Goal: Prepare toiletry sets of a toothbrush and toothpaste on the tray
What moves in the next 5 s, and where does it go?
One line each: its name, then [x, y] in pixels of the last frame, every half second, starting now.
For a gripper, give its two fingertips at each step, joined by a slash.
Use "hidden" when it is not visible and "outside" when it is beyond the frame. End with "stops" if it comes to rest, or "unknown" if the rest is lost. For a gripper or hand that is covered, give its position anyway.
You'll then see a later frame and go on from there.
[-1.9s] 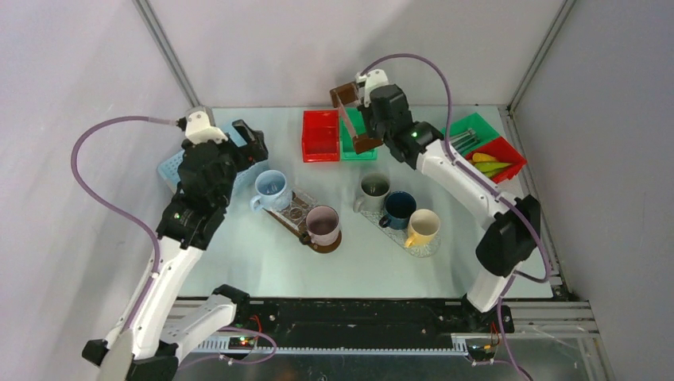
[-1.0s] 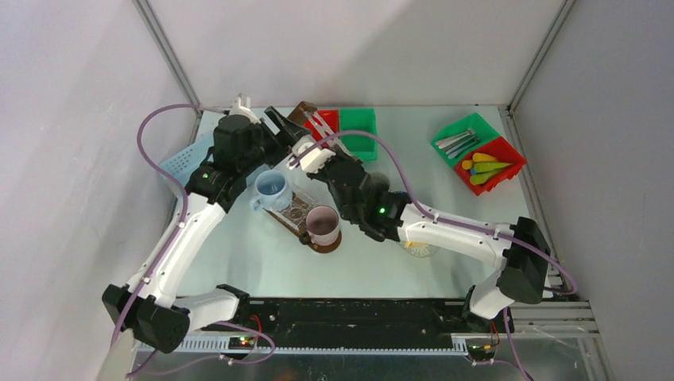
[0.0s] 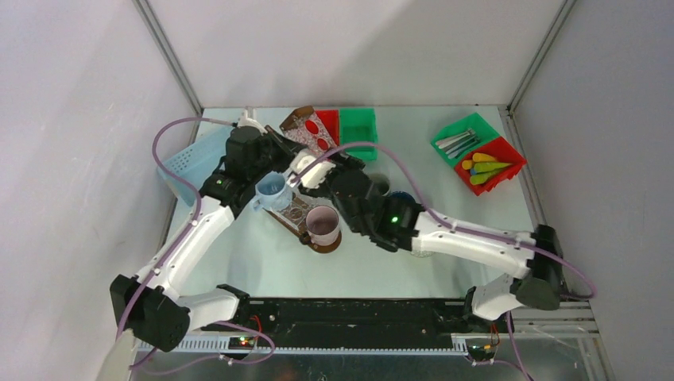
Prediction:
clear holder rack with brown ends: [316, 143] [320, 145] [327, 141] [342, 149] [343, 149] [356, 150] [384, 153] [412, 157] [431, 167] [423, 189] [420, 190]
robot's left gripper: [306, 146]/[306, 146] [312, 142]/[312, 142] [319, 137]/[319, 137] [334, 144]/[334, 144] [335, 144]/[335, 144] [337, 142]/[338, 142] [326, 141]/[340, 138] [278, 148]/[306, 147] [232, 149]/[268, 146] [210, 153]/[246, 146] [209, 152]/[245, 145]
robot's right gripper: [322, 168]/[338, 148] [353, 152]/[374, 136] [351, 149]/[368, 142] [352, 146]/[369, 140] [354, 146]/[363, 142] [355, 145]/[362, 142] [380, 140]/[388, 136] [430, 138]/[437, 134] [435, 162]/[440, 157] [425, 184]/[429, 179] [421, 183]/[425, 178]

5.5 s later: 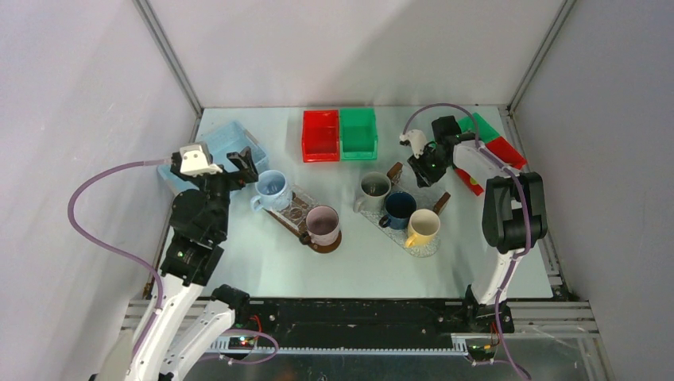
robot's right gripper: [419, 185]/[423, 180] [420, 184]/[432, 175] [427, 173]/[451, 164] [420, 191]/[444, 189] [420, 194]/[445, 193] [468, 139]/[498, 151] [486, 141]/[510, 161] [492, 154]/[502, 171] [487, 160]/[494, 175] [486, 161]/[490, 169] [491, 161]/[494, 167]

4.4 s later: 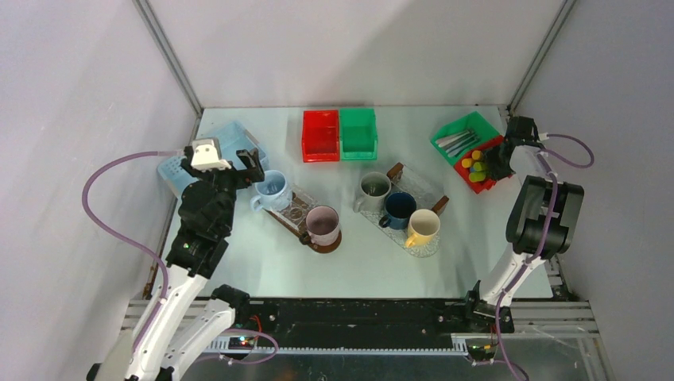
lime green toothpaste tube: [490, 165] [492, 165] [490, 166] [489, 166] [487, 165] [492, 161] [479, 140] [429, 123] [385, 130] [361, 147] [341, 161]
robot's left gripper: [219, 153]/[254, 148] [221, 153]/[256, 148] [221, 153]/[256, 148] [222, 153]/[257, 149] [223, 154]/[258, 149] [223, 154]/[258, 149] [232, 152]/[266, 150] [255, 145]/[286, 147] [294, 142]/[316, 148] [318, 137]/[333, 143] [334, 141]/[336, 142]
robot's right gripper: [484, 162]/[490, 174] [490, 162]/[493, 168] [489, 162]/[492, 167] [484, 163]/[488, 168] [479, 160]/[486, 168] [483, 164]/[488, 170] [482, 143]/[489, 148] [415, 137]/[424, 137] [368, 164]/[375, 159] [347, 185]/[351, 177] [344, 189]/[348, 181]

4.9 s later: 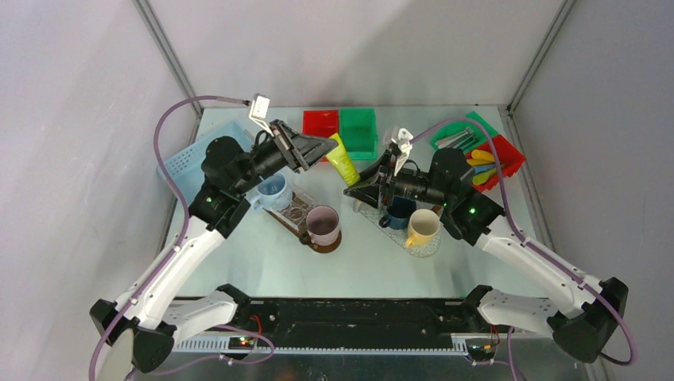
lime green toothpaste tube: [342, 160] [334, 166] [291, 165] [281, 175] [285, 183] hidden hidden hidden hidden hidden hidden
robot's left gripper: [333, 141]/[336, 142] [326, 145]/[326, 145] [276, 144]/[276, 144] [259, 154]/[259, 154] [268, 156]/[268, 156] [279, 160]/[279, 160] [282, 162]/[282, 162] [282, 163]/[282, 163] [281, 164]/[281, 164] [285, 170]/[285, 170] [287, 175]/[287, 175]
robot's right gripper: [344, 189]/[348, 181] [343, 195]/[355, 168] [370, 177]/[398, 156] [410, 174]/[446, 161] [418, 184]/[454, 173] [428, 179]/[465, 172] stops

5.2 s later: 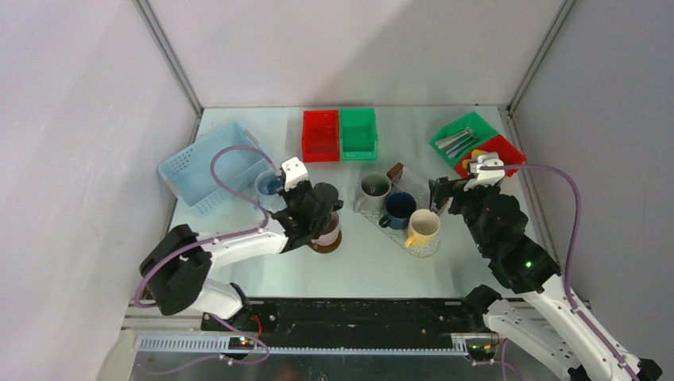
orange-yellow toothpaste tube: [487, 156] [487, 156] [487, 156] [487, 156] [487, 156] [487, 156] [487, 156] [482, 157] [442, 136] [398, 121] [354, 138]
robot's left gripper: [287, 177]/[287, 177] [280, 185]/[289, 180] [270, 189]/[297, 171] [261, 166]/[291, 150] [228, 166]/[260, 156] [220, 179]/[254, 172] [216, 178]/[251, 171] [219, 177]/[253, 170] [227, 158]/[261, 154] [260, 147]/[288, 148] [291, 138]/[311, 138]
robot's right gripper: [431, 180]/[468, 173] [430, 180]/[467, 173] [430, 180]/[466, 173] [446, 161]/[483, 164] [474, 154]/[498, 171] [482, 142]/[496, 162] [476, 149]/[484, 162] [481, 157]/[484, 163] [461, 139]/[467, 144] [401, 140]/[408, 140] [364, 163]/[368, 158]

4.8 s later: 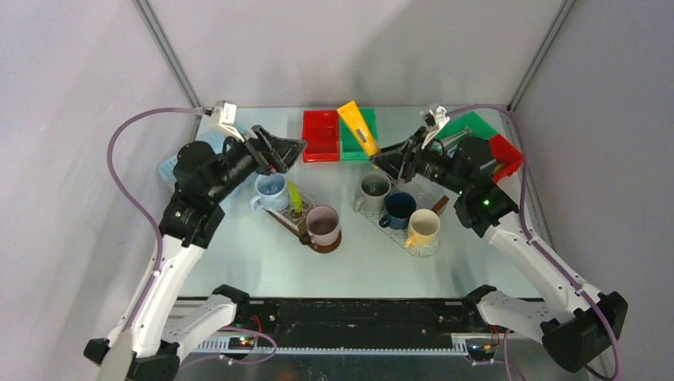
orange-yellow toothpaste tube: [359, 130] [341, 155] [335, 163] [319, 171] [308, 180] hidden hidden hidden hidden hidden hidden
robot's left gripper: [282, 141]/[305, 141] [307, 133]/[324, 132] [323, 139]/[324, 139] [308, 145]/[308, 145] [297, 157]/[297, 157] [297, 162]/[297, 162] [293, 168]/[293, 168] [293, 173]/[293, 173] [289, 173]/[289, 173] [291, 172]/[291, 172] [295, 176]/[295, 176]
robot's right gripper: [371, 156]/[376, 152] [353, 178]/[356, 172] [351, 183]/[354, 176] [360, 189]/[378, 162] [394, 172]/[426, 155] [430, 174]/[465, 168] stops

